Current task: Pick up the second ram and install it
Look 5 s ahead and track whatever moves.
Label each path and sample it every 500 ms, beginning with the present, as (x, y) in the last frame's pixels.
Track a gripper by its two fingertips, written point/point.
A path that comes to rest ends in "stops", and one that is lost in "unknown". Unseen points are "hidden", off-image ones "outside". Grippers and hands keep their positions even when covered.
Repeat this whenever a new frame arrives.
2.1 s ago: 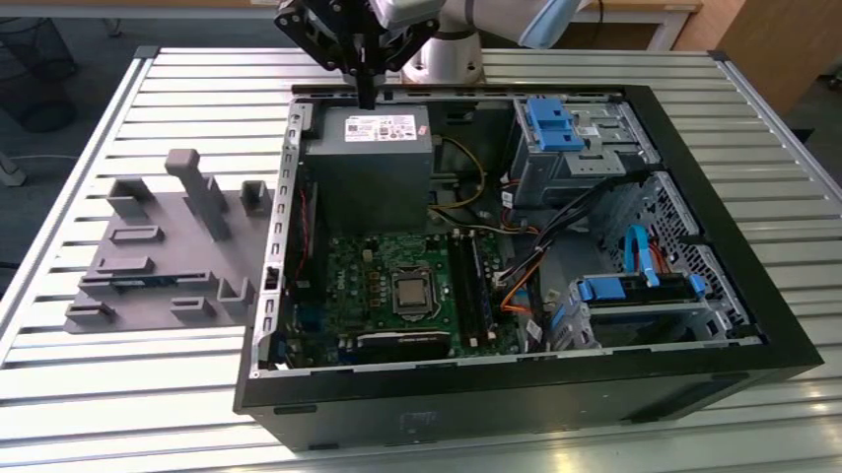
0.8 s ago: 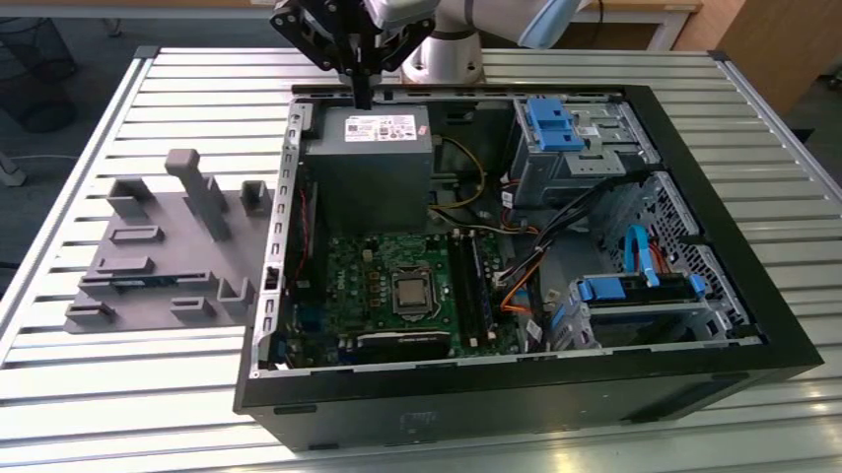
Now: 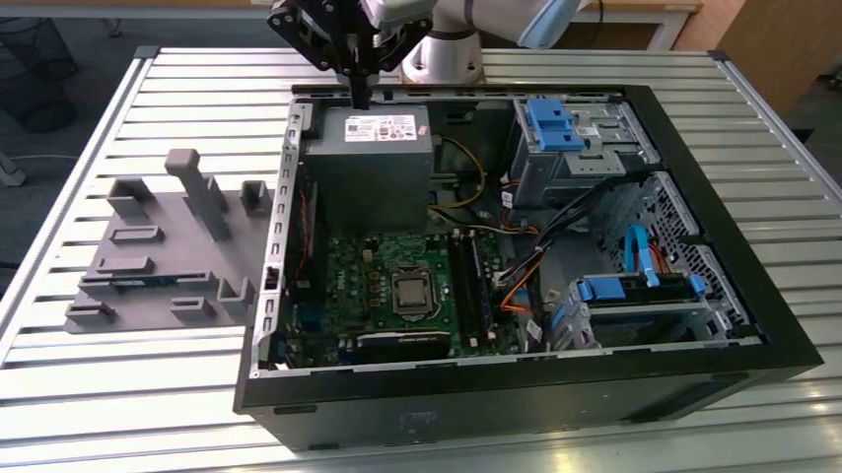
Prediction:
gripper: (363, 112)/(363, 112) (362, 112)/(361, 112) (361, 112)/(360, 112) (359, 112)/(358, 112) (357, 112)/(356, 112) (355, 112)/(355, 112) (354, 112)/(353, 112) (352, 113)/(351, 112) stops

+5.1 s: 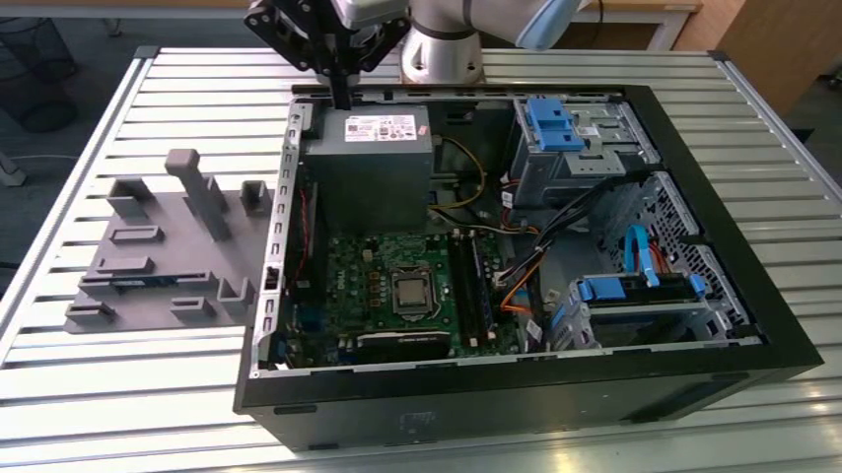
gripper: (346, 113)/(345, 113) (344, 113)/(343, 113) (342, 113)/(341, 113) (340, 113)/(339, 113) (338, 113)/(337, 113) (336, 113)/(336, 113) (334, 113)/(334, 113) (333, 113)/(332, 113) stops

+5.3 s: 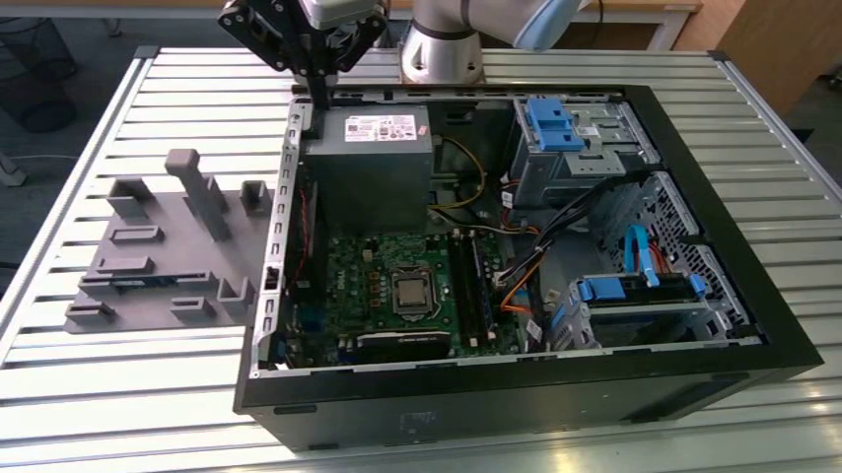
gripper: (326, 113)/(325, 113) (324, 113)/(323, 113) (322, 113)/(321, 113) (320, 113)/(320, 113) (318, 113)/(317, 113) (316, 113)/(315, 113) (314, 113)/(313, 113) (312, 113)/(311, 113) stops

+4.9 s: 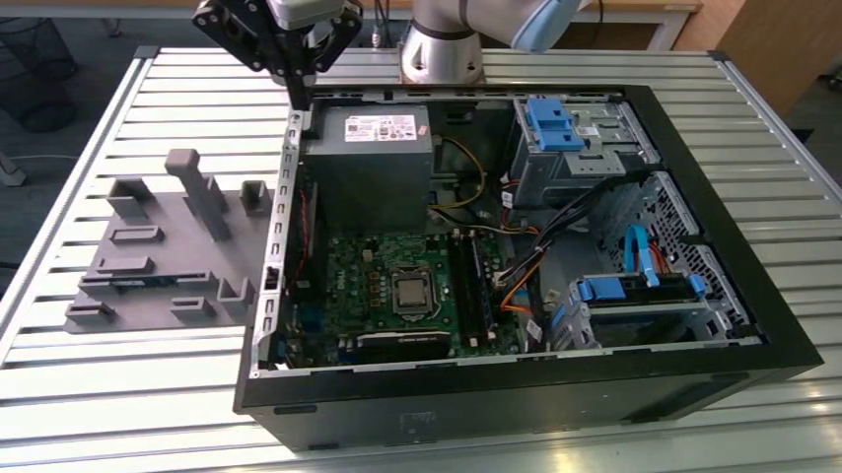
gripper: (306, 113)/(305, 113) (304, 113)/(303, 113) (302, 113)/(301, 113) (300, 113)/(299, 113) (298, 113)/(297, 113) (296, 113)/(295, 113) (293, 113)/(292, 113) (287, 114)/(286, 114) (281, 114)/(281, 114) stops

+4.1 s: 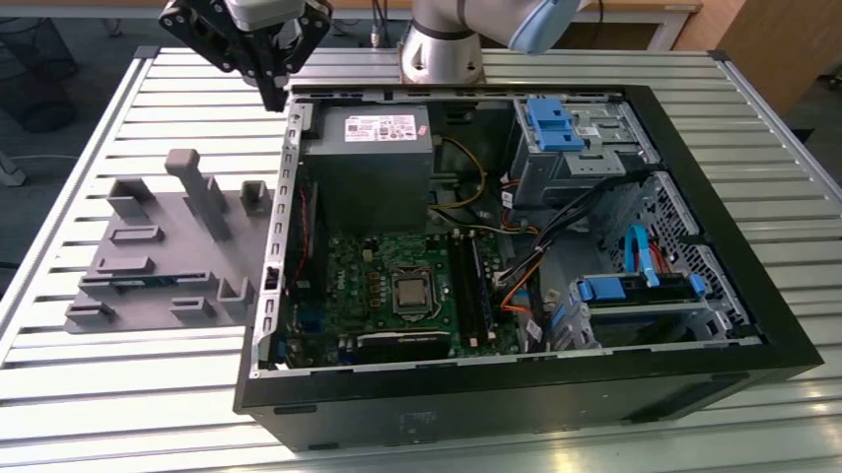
gripper: (281, 114)/(280, 114) (280, 114)/(279, 114) (276, 114)/(276, 114) (268, 114)/(267, 114) (263, 115)/(263, 115) (259, 116)/(258, 116) (257, 117)/(257, 117) (255, 117)/(254, 117) (251, 117)/(251, 117) (247, 118)/(247, 117) (243, 120)/(242, 120)

